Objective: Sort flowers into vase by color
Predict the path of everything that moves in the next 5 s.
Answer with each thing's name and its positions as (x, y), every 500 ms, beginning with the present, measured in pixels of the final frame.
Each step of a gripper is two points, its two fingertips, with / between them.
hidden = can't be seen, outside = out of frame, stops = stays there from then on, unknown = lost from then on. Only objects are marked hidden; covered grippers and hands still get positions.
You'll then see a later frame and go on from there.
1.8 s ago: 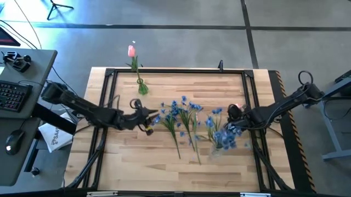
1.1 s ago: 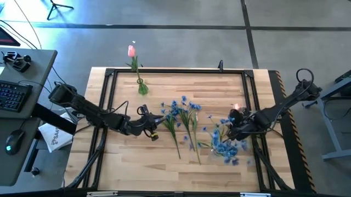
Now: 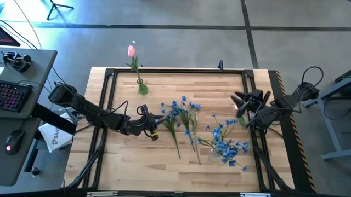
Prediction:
clear glass vase: (216, 153) (216, 153) (216, 153) (216, 153) (216, 153) (216, 146) (216, 128) (216, 110) (216, 101) (214, 99) (214, 99)
blue flower sprig: (223, 144) (223, 144) (223, 144) (222, 145) (221, 146) (222, 139) (225, 119) (228, 99) (227, 87) (223, 80) (222, 80)
robot's right gripper: (231, 96)/(235, 92) (233, 117)/(234, 111) (235, 142)/(235, 136) (227, 157)/(227, 145) (216, 156)/(218, 144) (213, 158)/(213, 150) (212, 139)/(213, 134) (215, 111)/(217, 107) (214, 96)/(217, 93) (211, 97)/(215, 92) (210, 99)/(216, 91)

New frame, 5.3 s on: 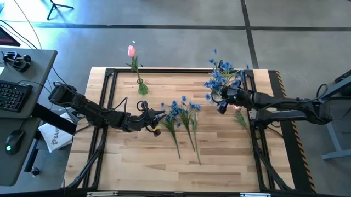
blue flower sprig: (187, 120) (187, 120) (187, 120) (187, 120) (187, 120) (187, 120) (187, 120) (187, 120) (182, 122) (190, 130) (192, 151)
blue flower sprig: (171, 128) (171, 128) (171, 128) (171, 128) (171, 128) (171, 128) (171, 128) (171, 128) (163, 144) (160, 153) (160, 153)
slim pink tulip: (196, 135) (196, 135) (196, 135) (196, 135) (196, 135) (196, 135) (195, 135) (195, 135) (205, 130) (208, 127) (208, 127)
robot's left gripper: (165, 112)/(166, 114) (165, 113)/(166, 115) (167, 114)/(168, 116) (167, 116)/(168, 119) (166, 119)/(167, 121) (165, 123)/(166, 125) (159, 132)/(160, 135) (160, 130)/(161, 133) (161, 132)/(162, 134) (166, 136)/(167, 139) (188, 143)/(188, 146)
robot's right gripper: (214, 101)/(220, 92) (215, 97)/(220, 88) (231, 96)/(237, 88) (228, 112)/(231, 103) (218, 143)/(221, 131) (198, 151)/(202, 140) (181, 138)/(187, 129) (185, 133)/(190, 128) (193, 133)/(193, 132) (197, 138)/(197, 138) (195, 150)/(195, 150)

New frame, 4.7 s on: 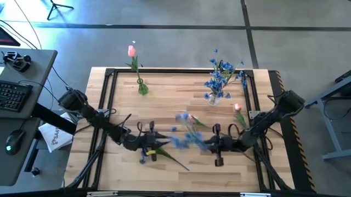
blue flower sprig: (193, 139) (191, 159) (190, 159) (189, 159) (185, 156) (187, 148) (195, 136) (195, 136) (196, 134) (214, 113) (232, 93)
robot's left gripper: (171, 139)/(172, 141) (196, 146)/(196, 150) (197, 150)/(196, 156) (198, 153)/(196, 159) (199, 151)/(199, 154) (192, 136)/(192, 136) (191, 133)/(191, 133) (191, 133)/(191, 133) (190, 133)/(191, 134) (184, 125)/(186, 131) (185, 125)/(186, 131)
robot's right gripper: (199, 144)/(199, 144) (194, 153)/(194, 153) (194, 156)/(194, 156) (194, 155)/(194, 155) (192, 151)/(192, 150) (195, 137)/(196, 133) (188, 140)/(189, 130) (186, 136)/(187, 128) (188, 134)/(188, 134) (212, 116)/(212, 116) (230, 90)/(230, 90)

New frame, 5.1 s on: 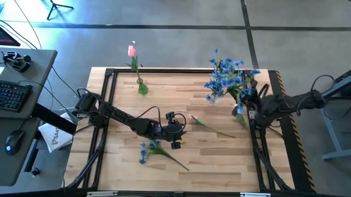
clear glass vase: (214, 99) (214, 99) (214, 99) (209, 94) (206, 93) (205, 92) (204, 91) stops
blue flower sprig: (221, 80) (220, 80) (220, 79) (214, 77) (213, 76) (211, 74) (209, 73) stops
blue flower sprig: (236, 89) (231, 85) (227, 80) (223, 82) (222, 81) (220, 80) (217, 79) (214, 78) (213, 79) (211, 81) (211, 82)
robot's left gripper: (185, 125)/(186, 131) (186, 125)/(187, 131) (186, 125)/(187, 131) (186, 125)/(187, 131) (186, 126)/(187, 131) (186, 125)/(187, 131) (186, 125)/(187, 131) (185, 120)/(187, 125) (179, 120)/(180, 125) (175, 116)/(177, 121) (175, 114)/(177, 119)
robot's right gripper: (228, 89)/(228, 89) (222, 84)/(222, 84) (220, 83)/(220, 83) (218, 89)/(219, 88) (218, 87)/(219, 86) (215, 87)/(215, 87) (215, 88)/(215, 88) (217, 87)/(217, 87) (214, 102)/(217, 97) (212, 101)/(215, 95) (223, 118)/(225, 113)

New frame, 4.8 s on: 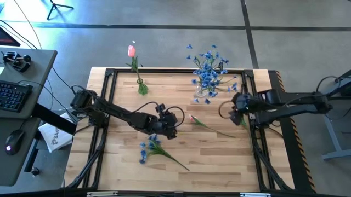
clear glass vase: (202, 90) (202, 90) (202, 90) (206, 90) (210, 89) (212, 90) (214, 94) (216, 99) (218, 104) (218, 105) (218, 107)
blue flower sprig: (207, 73) (207, 73) (207, 73) (212, 72) (216, 72) (218, 73) (221, 78) (224, 83) (226, 89) stops
blue flower sprig: (211, 82) (211, 82) (211, 82) (215, 82) (218, 82) (218, 83) (219, 87) (222, 92) (224, 97) (225, 98) (227, 96)
robot's left gripper: (175, 114)/(177, 119) (174, 110)/(176, 115) (188, 87)/(190, 92) (200, 83)/(203, 91) (207, 84)/(210, 92) (213, 84)/(216, 92) (218, 93)/(219, 97) (215, 102)/(216, 106) (214, 101)/(216, 105) (215, 102)/(216, 106) (217, 104)/(219, 109)
robot's right gripper: (229, 113)/(232, 108) (211, 107)/(215, 103) (207, 98)/(211, 91) (206, 107)/(210, 99) (210, 116)/(212, 109) (214, 127)/(215, 120) (214, 126)/(216, 119) (217, 121)/(220, 113) (219, 112)/(225, 105) (217, 105)/(222, 100) (222, 97)/(223, 97)

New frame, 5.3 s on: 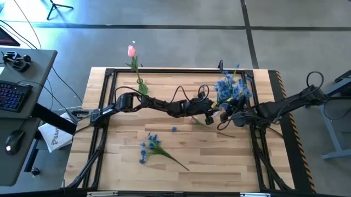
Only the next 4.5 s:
clear glass vase: (218, 108) (214, 98) (209, 89) (206, 84) (207, 87) stops
blue flower sprig: (228, 91) (222, 81) (216, 70) (213, 65) (212, 68) stops
blue flower sprig: (228, 95) (224, 84) (219, 74) (216, 69) (216, 72) stops
robot's left gripper: (217, 104)/(219, 108) (213, 98)/(215, 101) (209, 84)/(212, 87) (206, 79)/(211, 84) (205, 80)/(210, 88) (188, 79)/(192, 87) (160, 96)/(165, 103) (152, 111)/(159, 118) (176, 117)/(180, 125) (177, 119)/(180, 128)
robot's right gripper: (221, 103)/(221, 102) (220, 111)/(224, 105) (223, 124)/(227, 117) (219, 139)/(221, 132) (218, 138)/(221, 131) (218, 136)/(221, 129) (217, 131)/(220, 124) (208, 140)/(209, 131) (205, 130)/(208, 124) (199, 128)/(199, 128)

